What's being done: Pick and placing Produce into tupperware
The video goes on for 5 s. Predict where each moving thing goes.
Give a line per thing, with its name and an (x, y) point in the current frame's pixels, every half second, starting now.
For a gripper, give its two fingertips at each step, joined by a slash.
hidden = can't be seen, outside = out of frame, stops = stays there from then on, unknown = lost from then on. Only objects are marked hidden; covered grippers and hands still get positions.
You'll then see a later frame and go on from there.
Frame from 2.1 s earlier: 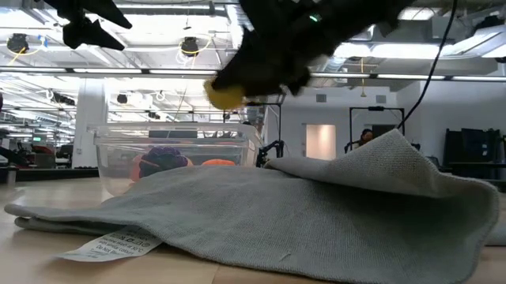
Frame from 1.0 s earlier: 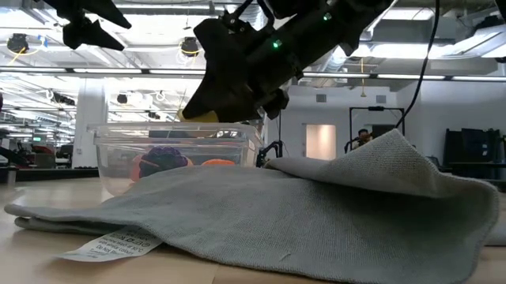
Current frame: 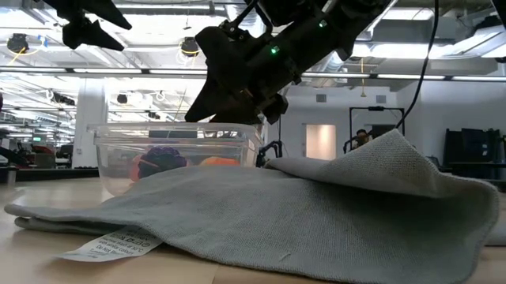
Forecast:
robot's left gripper: (124, 50)/(131, 31) (124, 50)/(131, 31) (127, 53)/(134, 35) (130, 56)/(136, 40) (130, 56)/(137, 40) (128, 58)/(138, 39) (134, 69)/(146, 53) (146, 72)/(158, 52) (125, 72)/(134, 52) stops
robot's right gripper: (189, 119)/(208, 129) (197, 103)/(215, 114) (248, 78)/(261, 90) (295, 83)/(308, 93) (336, 118)/(345, 118) (343, 131)/(345, 129) (349, 133)/(347, 132) (348, 155)/(345, 156) (342, 164)/(338, 164) (340, 172)/(336, 171) (345, 179)/(340, 178)

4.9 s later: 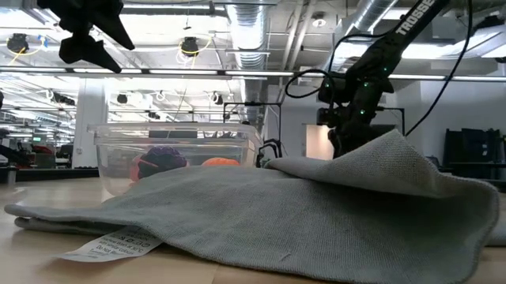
robot's right gripper: (342, 177)/(337, 176) (343, 179)/(338, 177) (335, 176)/(333, 174) (326, 171)/(327, 172) (319, 168)/(320, 168) (310, 165)/(310, 164) (317, 169)/(315, 168) (316, 170)/(314, 169) (311, 180)/(310, 179) (315, 179)/(315, 179) (315, 179)/(315, 179)

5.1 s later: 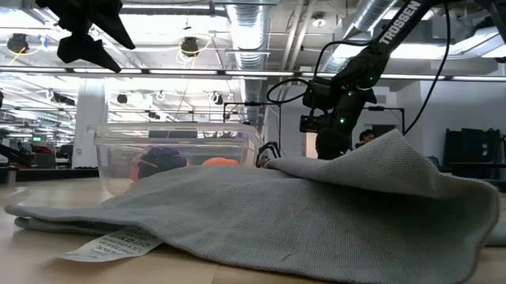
green apple: hidden hidden (330, 153) (334, 124) (334, 92) (334, 76) (321, 56) (308, 36) (288, 30) (258, 43) (234, 64)
robot's right gripper: (315, 179)/(315, 179) (319, 177)/(320, 176) (324, 160)/(324, 161) (323, 129)/(324, 133) (321, 94)/(324, 102) (318, 76)/(319, 89) (300, 47)/(302, 63) (290, 29)/(293, 47) (272, 5)/(276, 26) (242, 26)/(249, 47) (212, 46)/(222, 69)

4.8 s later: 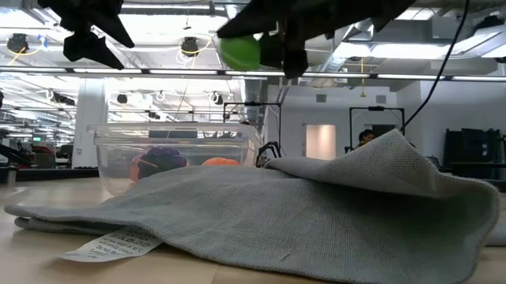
green apple: (240, 51) (225, 83) (223, 90) (220, 89) (195, 116) (196, 118) (197, 118) (199, 121) (197, 127) (189, 146) (182, 167)
purple grape bunch: (163, 167) (163, 167) (163, 167) (163, 167) (163, 167) (163, 167) (163, 167) (163, 167) (163, 167) (150, 168) (131, 169)
robot's right gripper: (220, 37)/(229, 59) (203, 65)/(215, 88) (202, 75)/(215, 95) (198, 76)/(209, 97) (171, 101)/(185, 121) (172, 103)/(187, 125) (172, 104)/(188, 126) (174, 107)/(190, 130) (177, 112)/(191, 133) (172, 103)/(189, 124) (173, 99)/(190, 119)

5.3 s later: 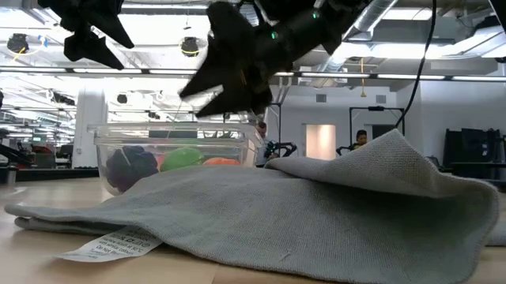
robot's left gripper: (123, 69)/(131, 49) (124, 69)/(131, 50) (122, 70)/(128, 53) (121, 71)/(125, 56) (123, 71)/(127, 59) (121, 95)/(126, 85) (123, 99)/(128, 89) stops
robot's right gripper: (183, 95)/(198, 114) (193, 64)/(207, 87) (206, 33)/(217, 59) (267, 42)/(278, 63) (311, 74)/(325, 90) (333, 104)/(349, 118) (323, 127)/(337, 139) (302, 131)/(317, 141) (297, 142)/(313, 153) (293, 141)/(311, 152) (298, 161)/(316, 169)

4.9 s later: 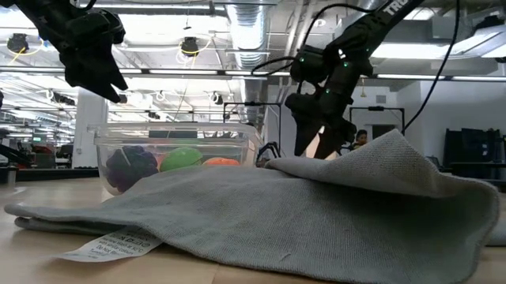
robot's right gripper: (297, 155)/(315, 164) (293, 166)/(311, 172) (290, 165)/(306, 171) (288, 173)/(304, 179) (290, 181)/(305, 184) (297, 184)/(309, 186) (301, 185)/(310, 186) (304, 185)/(312, 186) (309, 180)/(317, 182) (305, 170)/(314, 172) (304, 161)/(312, 163)

